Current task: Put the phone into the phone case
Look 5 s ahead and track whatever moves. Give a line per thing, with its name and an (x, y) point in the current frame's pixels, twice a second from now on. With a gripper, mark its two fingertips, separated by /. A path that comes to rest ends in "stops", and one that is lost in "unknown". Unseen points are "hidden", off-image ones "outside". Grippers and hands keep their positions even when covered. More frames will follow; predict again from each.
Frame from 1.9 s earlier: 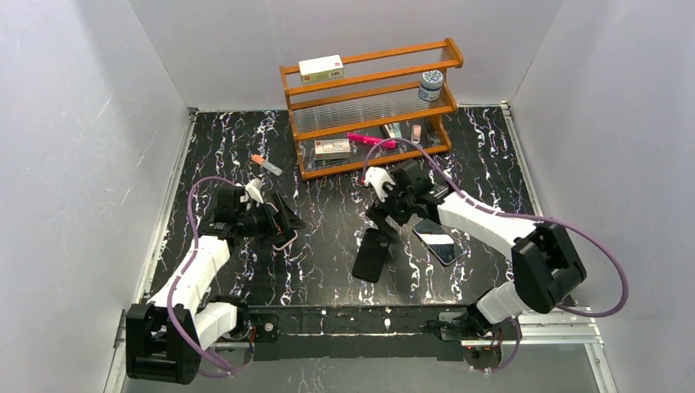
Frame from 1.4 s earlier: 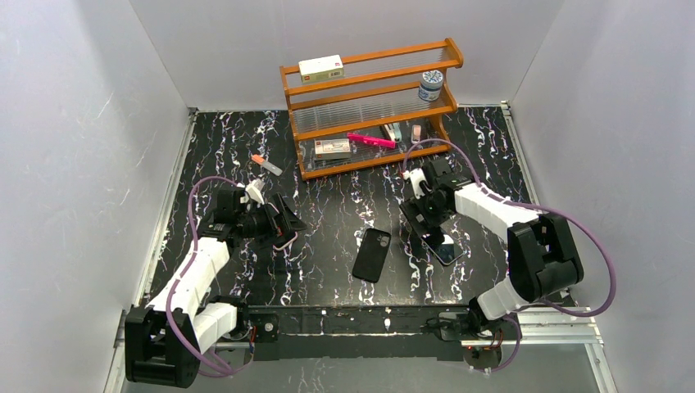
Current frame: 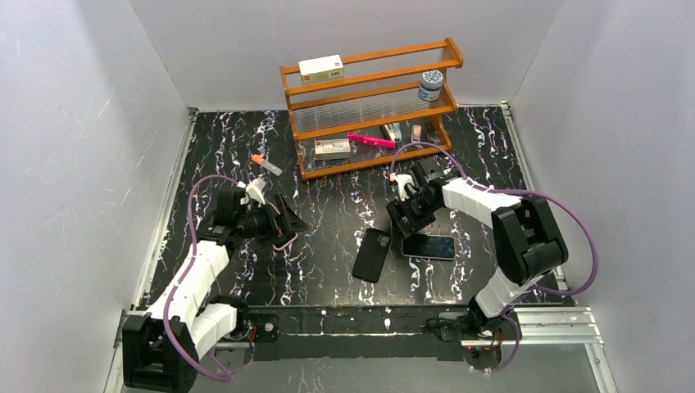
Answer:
robot's right gripper: (394, 240)/(410, 232) (394, 213)/(418, 212) (422, 187)/(439, 213) (432, 209)/(441, 239) (429, 227)/(434, 256) (432, 228)/(433, 256) (427, 229)/(428, 256) (424, 233)/(427, 259) (428, 237)/(431, 262) (428, 237)/(431, 258) (431, 239)/(442, 259)

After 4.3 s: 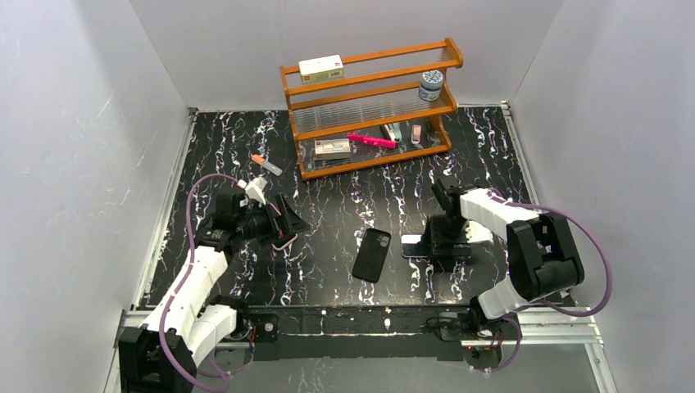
dark-screen smartphone: (428, 245) (431, 246) (426, 243) (398, 248) (377, 254) stops
robot's left gripper: (287, 235)/(309, 226) (287, 236)/(309, 226) (290, 238)/(312, 229) (303, 241)/(325, 235) (303, 242)/(326, 235) (303, 242)/(326, 236) (302, 242)/(325, 236) (302, 241)/(325, 234) (308, 240)/(329, 234) (340, 246)/(354, 245) (349, 246)/(360, 246)
robot's right gripper: (428, 237)/(431, 258) (428, 239)/(436, 260) (421, 230)/(437, 248) (395, 230)/(411, 245) (365, 248)/(382, 259) (361, 243)/(378, 254) (363, 242)/(381, 253) (366, 246)/(386, 258) (367, 240)/(390, 253) (381, 249)/(397, 259) (385, 256)/(396, 264)

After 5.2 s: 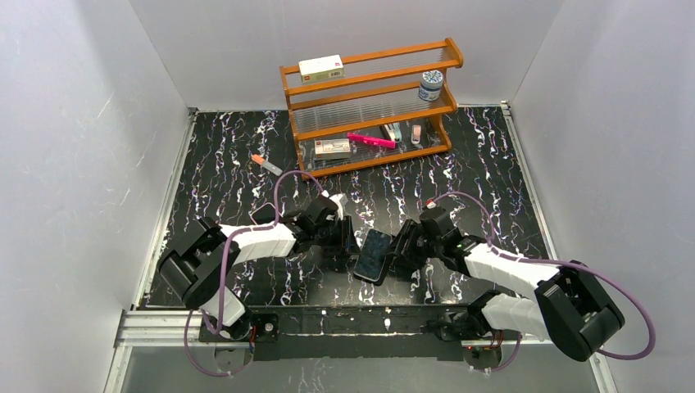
dark-screen smartphone: (374, 256) (374, 256) (375, 256) (375, 255) (375, 254) (373, 251) (373, 252) (373, 252) (372, 251) (372, 250) (365, 243)
black phone case: (372, 257) (374, 257) (375, 257) (375, 256) (375, 255) (373, 252) (373, 253) (373, 253) (372, 252) (372, 251) (365, 244)
robot's left gripper: (351, 252)/(359, 252) (361, 259)/(365, 259) (362, 259)/(366, 259) (356, 255)/(365, 255) (364, 247)/(368, 247) (362, 245)/(367, 245) (358, 255)/(363, 255) (360, 256)/(363, 256) (359, 255)/(362, 255) (359, 255)/(363, 255) (339, 229)/(360, 226)
robot's right gripper: (383, 253)/(394, 260) (382, 250)/(391, 257) (382, 250)/(390, 256) (383, 241)/(393, 248) (383, 241)/(391, 247) (380, 236)/(388, 242) (382, 246)/(391, 254) (375, 244)/(385, 253) (375, 243)/(381, 251) (376, 251)/(377, 252) (371, 245)/(372, 245)

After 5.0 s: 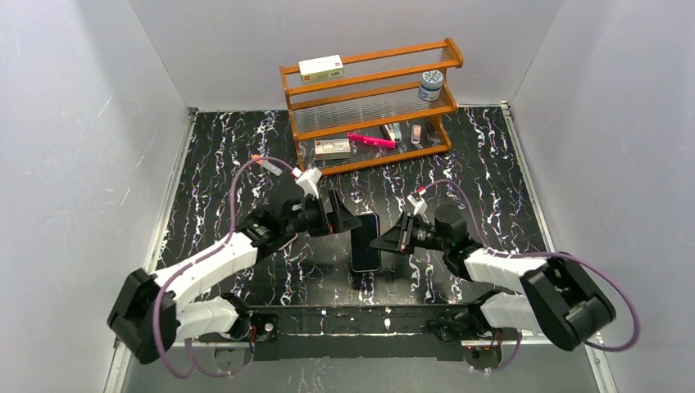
robot's left gripper: (339, 227)/(361, 223) (343, 216)/(361, 217) (354, 211)/(361, 208) (358, 208)/(358, 207) (355, 212)/(357, 208) (351, 215)/(353, 209) (354, 210)/(354, 208) (349, 216)/(352, 213) (344, 212)/(347, 205) stops
robot's right gripper: (371, 243)/(371, 244) (369, 231)/(368, 231) (374, 232)/(373, 232) (377, 238)/(376, 238) (370, 238)/(369, 238) (366, 236)/(366, 236) (367, 232)/(365, 235) (359, 232)/(358, 233) (359, 231)/(358, 232) (355, 237)/(355, 238) (353, 233)/(351, 236)

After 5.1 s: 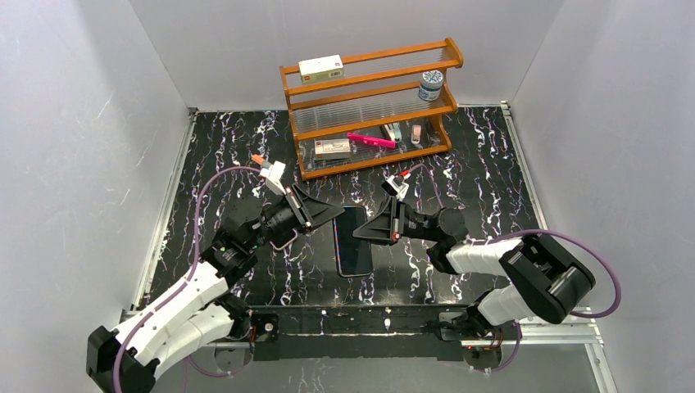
dark-screen smartphone: (352, 241) (350, 237) (350, 235) (350, 234) (351, 228) (351, 219) (352, 228) (354, 241) (354, 242) (352, 236) (353, 235)
black phone case: (352, 241) (350, 237) (350, 235) (350, 234) (351, 228) (351, 219) (352, 228) (354, 241) (354, 242) (352, 236) (353, 235)
robot's left gripper: (340, 208)/(342, 206) (337, 216)/(342, 210) (341, 213)/(341, 212) (339, 214)/(342, 212) (337, 224)/(343, 219) (341, 234)/(341, 234) (332, 238)/(340, 234) (341, 215)/(348, 212) (342, 210)/(344, 210) (332, 215)/(343, 214) (339, 221)/(341, 220)
robot's right gripper: (352, 232)/(351, 233) (348, 228)/(348, 229) (349, 225)/(349, 226) (349, 225)/(348, 226) (355, 216)/(355, 216) (352, 208)/(352, 209) (351, 217)/(351, 217) (353, 235)/(353, 235) (352, 234)/(352, 234) (350, 228)/(350, 228) (350, 227)/(350, 227)

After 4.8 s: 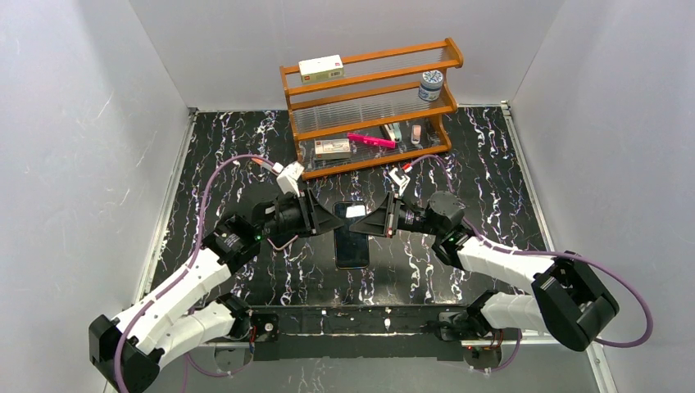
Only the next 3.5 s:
dark-screen smartphone: (351, 235) (357, 236) (374, 228) (390, 226) stops
black phone case: (351, 235) (357, 236) (374, 228) (390, 226) stops
robot's left gripper: (336, 221)/(341, 220) (332, 223)/(343, 221) (300, 225)/(329, 227) (289, 223)/(320, 227) (283, 221)/(315, 223) (279, 207)/(312, 206) (277, 190)/(310, 187) (280, 196)/(311, 194)
robot's right gripper: (349, 227)/(349, 227) (354, 229)/(354, 229) (371, 222)/(373, 223) (391, 217)/(394, 219) (404, 213)/(407, 215) (397, 200)/(415, 208) (410, 190)/(430, 192) (413, 191)/(432, 194)

